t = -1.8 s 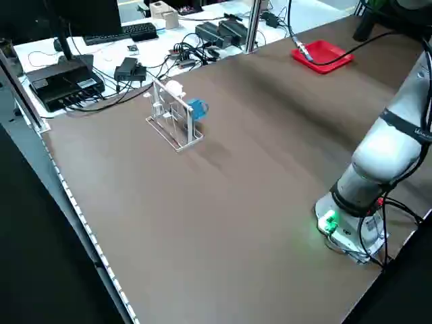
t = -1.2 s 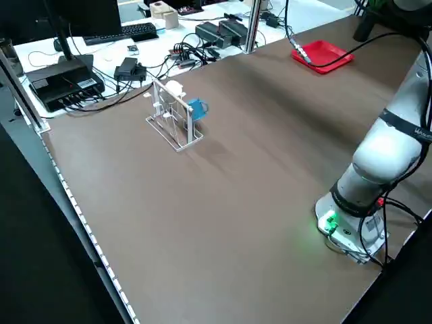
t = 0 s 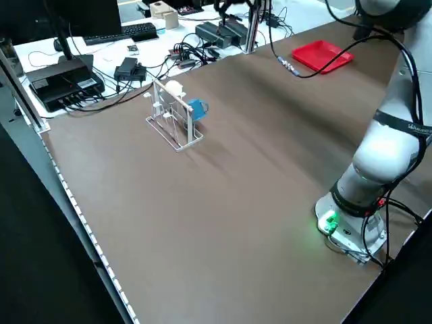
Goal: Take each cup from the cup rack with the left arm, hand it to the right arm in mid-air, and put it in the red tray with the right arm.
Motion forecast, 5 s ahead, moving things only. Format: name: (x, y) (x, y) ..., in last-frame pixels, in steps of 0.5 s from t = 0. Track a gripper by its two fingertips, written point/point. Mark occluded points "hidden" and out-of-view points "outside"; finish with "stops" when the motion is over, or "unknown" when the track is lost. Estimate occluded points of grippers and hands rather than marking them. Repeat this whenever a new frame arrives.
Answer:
left gripper: (223, 26)/(250, 23) (217, 48)/(242, 46) (211, 71)/(233, 70) (201, 81)/(220, 83) (190, 90)/(207, 94) (189, 93)/(205, 97) (188, 96)/(203, 100) (187, 99)/(202, 103) stops

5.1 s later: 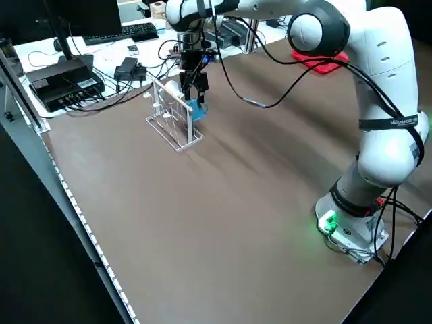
left gripper: (188, 99)/(200, 103) (189, 100)/(202, 104) (190, 98)/(205, 102) (189, 91)/(209, 94) (189, 84)/(212, 86) (186, 85)/(212, 87) (183, 92)/(208, 93) (182, 98)/(207, 99) (182, 101)/(207, 102) stops

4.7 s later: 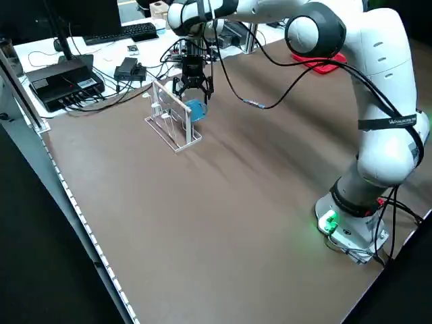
blue cup: (196, 110) (196, 110) (196, 110) (196, 111) (195, 110) (195, 106) (195, 102) (197, 97) (230, 78) (263, 60) (288, 46)
left gripper: (181, 103)/(206, 104) (181, 103)/(205, 104) (182, 103)/(205, 103) (182, 103)/(204, 103) (182, 103)/(203, 103) (182, 99)/(203, 99) (183, 96)/(203, 96) (185, 92)/(205, 91) (217, 74)/(237, 71) (249, 56)/(268, 51) (272, 43)/(292, 36)

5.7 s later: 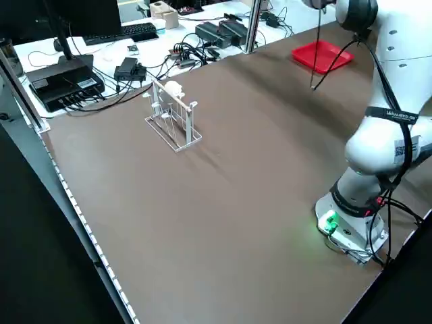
left gripper: outside outside outside outside outside outside outside (222, 49)/(240, 46) (206, 53)/(226, 53) (177, 59)/(200, 68) (167, 64)/(189, 75)

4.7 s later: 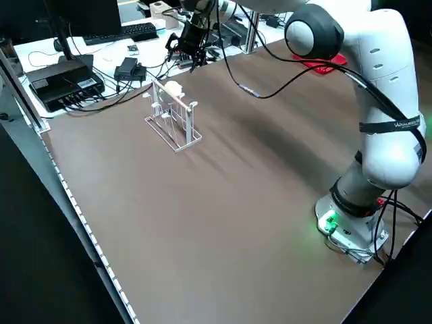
left gripper: (167, 61)/(191, 72) (167, 65)/(188, 77) (166, 68)/(185, 81) (167, 72)/(186, 85) (169, 76)/(188, 88) (167, 79)/(187, 92) (166, 82)/(185, 95) (165, 84)/(184, 97) stops

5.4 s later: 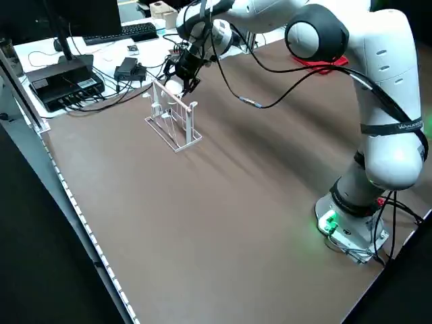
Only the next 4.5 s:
white cup: (172, 90) (172, 87) (172, 82) (172, 77) (178, 73) (189, 70) (219, 60) (258, 47) (297, 34) hidden
left gripper: (165, 84)/(182, 96) (164, 81)/(181, 92) (164, 76)/(181, 88) (165, 71)/(182, 83) (170, 66)/(188, 78) (180, 63)/(198, 74) (209, 54)/(228, 61) (248, 43)/(267, 44) (287, 31)/(307, 27) outside

